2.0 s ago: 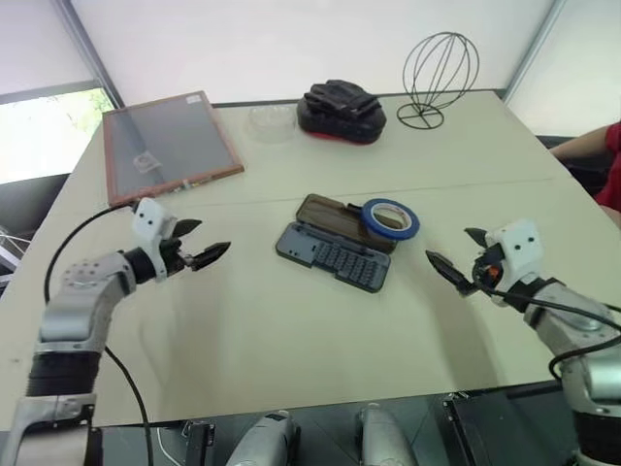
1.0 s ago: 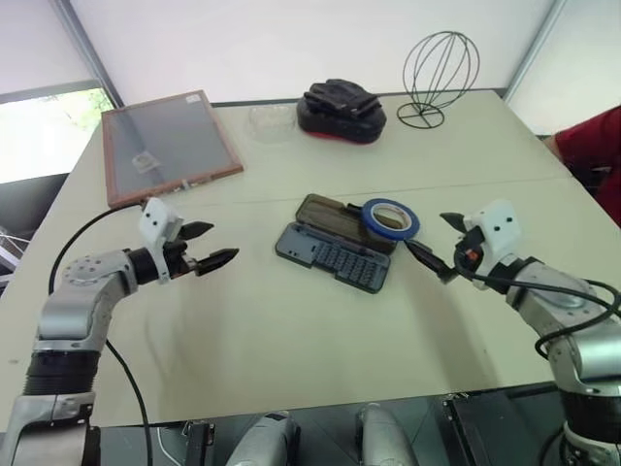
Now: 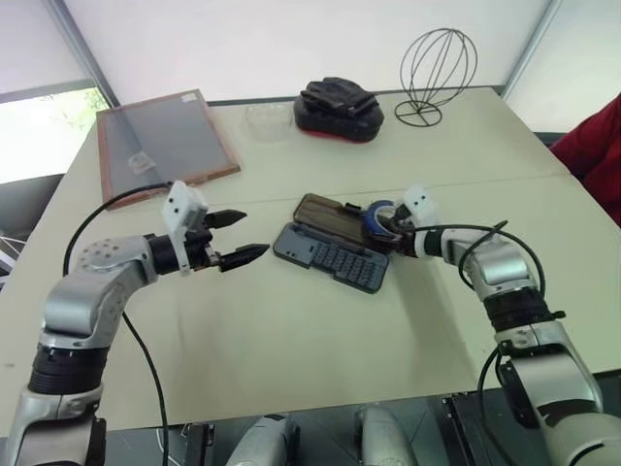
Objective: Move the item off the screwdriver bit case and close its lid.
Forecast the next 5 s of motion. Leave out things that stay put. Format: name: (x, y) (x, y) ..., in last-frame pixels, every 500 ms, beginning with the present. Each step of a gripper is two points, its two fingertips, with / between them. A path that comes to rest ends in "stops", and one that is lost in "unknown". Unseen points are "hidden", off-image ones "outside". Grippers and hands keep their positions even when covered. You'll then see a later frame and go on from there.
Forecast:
blue tape roll: (390, 218) (458, 237) (526, 256) (557, 263) (556, 261) (546, 257) (543, 255) (540, 253) (540, 253) (546, 257) (551, 259)
screwdriver bit case with translucent lid: (337, 243) (337, 243) (337, 243) (334, 242) (332, 242) (325, 242) (320, 236) (318, 289) (318, 294) (322, 293) (325, 292)
left gripper: (247, 215)/(270, 246) (260, 219)/(279, 253) (272, 224)/(289, 259) (266, 226)/(285, 260) (248, 221)/(269, 254) (229, 234)/(250, 263) (236, 236)/(259, 265) (248, 245)/(265, 282) (250, 247)/(268, 282) (271, 281)/(276, 295) (284, 314)/(284, 317)
right gripper: (377, 217)/(374, 230) (441, 232)/(435, 244) (504, 247)/(496, 258) (517, 227)/(499, 243) (418, 189)/(389, 209) (368, 206)/(351, 223) (362, 216)/(359, 219) (331, 234)/(332, 238) (326, 228)/(325, 255) (363, 199)/(351, 237) (371, 191)/(354, 232)

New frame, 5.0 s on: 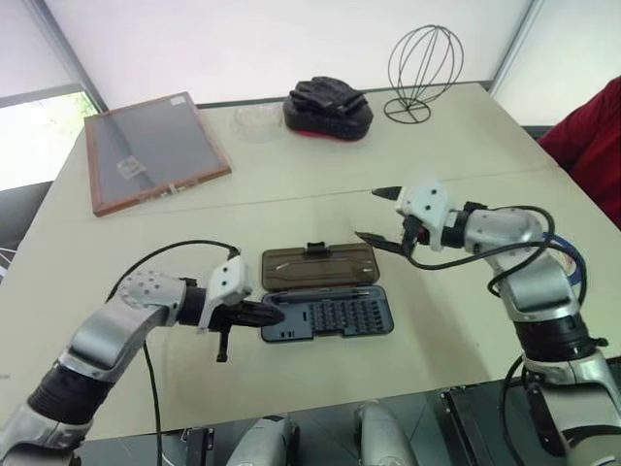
left gripper: (284, 314)/(284, 317) (285, 323)/(285, 327) (286, 325)/(285, 329) (284, 291)/(283, 295) (277, 205)/(278, 208) (259, 234)/(260, 238) (274, 241)/(274, 245) (285, 227)/(285, 231) (283, 293)/(283, 296) (288, 325)/(288, 329) (289, 327)/(288, 331)
right gripper: (371, 191)/(354, 232) (348, 213)/(337, 242) (337, 242)/(332, 254) (328, 249)/(327, 254) (328, 239)/(329, 243) (329, 234)/(330, 238) (326, 214)/(328, 248) (391, 159)/(373, 214) (368, 176)/(351, 222) (345, 200)/(337, 234) (339, 222)/(334, 242)

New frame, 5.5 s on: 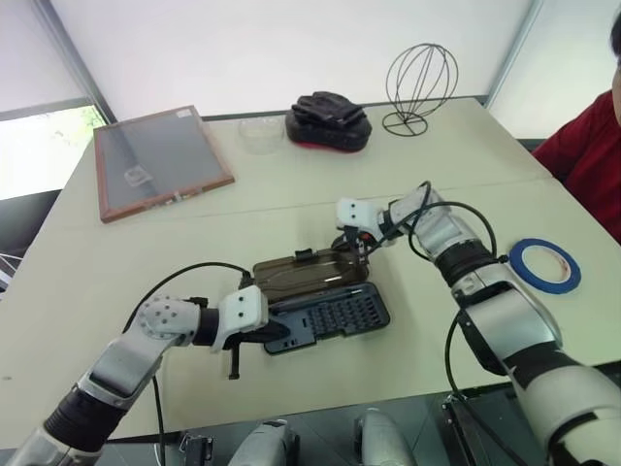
blue tape roll: (544, 266) (544, 266) (543, 269) (543, 269) (544, 271) (556, 270) (553, 266) (549, 262) (549, 262) hidden (560, 267)
screwdriver bit case with translucent lid: (318, 298) (317, 299) (317, 301) (317, 301) (315, 300) (321, 282) (319, 276) (316, 270) (317, 269) (319, 272) (330, 293)
left gripper: (290, 330)/(289, 334) (290, 327)/(289, 331) (290, 322)/(289, 326) (289, 320)/(289, 324) (290, 318)/(290, 322) (290, 316)/(289, 319) (262, 252)/(263, 255) (235, 188)/(237, 191) (275, 232)/(276, 236) (285, 236)/(285, 240) (293, 288)/(293, 292)
right gripper: (332, 244)/(332, 249) (325, 242)/(323, 267) (324, 247)/(323, 279) (325, 247)/(323, 268) (327, 254)/(326, 259) (330, 242)/(330, 247) (334, 232)/(335, 236) (339, 221)/(340, 225) (337, 220)/(338, 224) (374, 182)/(373, 235) (425, 193)/(406, 237)

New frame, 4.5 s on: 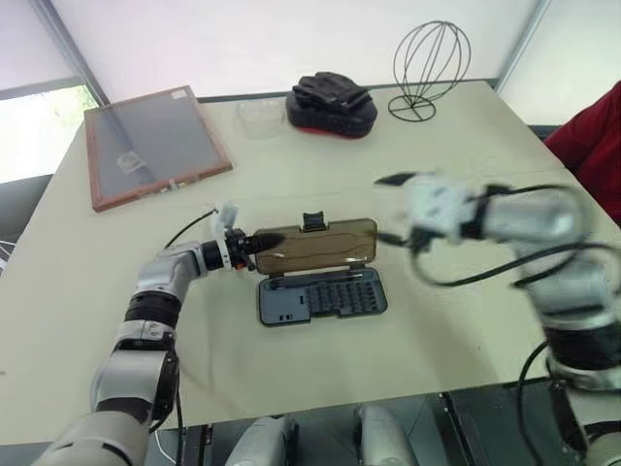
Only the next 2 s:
screwdriver bit case with translucent lid: (319, 272) (330, 293) (332, 293) (330, 294) (325, 298)
left gripper: (285, 236)/(285, 240) (293, 288)/(293, 292) (314, 239)/(314, 243) (324, 267)/(321, 271) (315, 274)/(312, 278)
right gripper: (374, 182)/(373, 235) (425, 193)/(406, 237) (323, 311)/(323, 316) (330, 319)/(330, 323) (321, 314)/(321, 317)

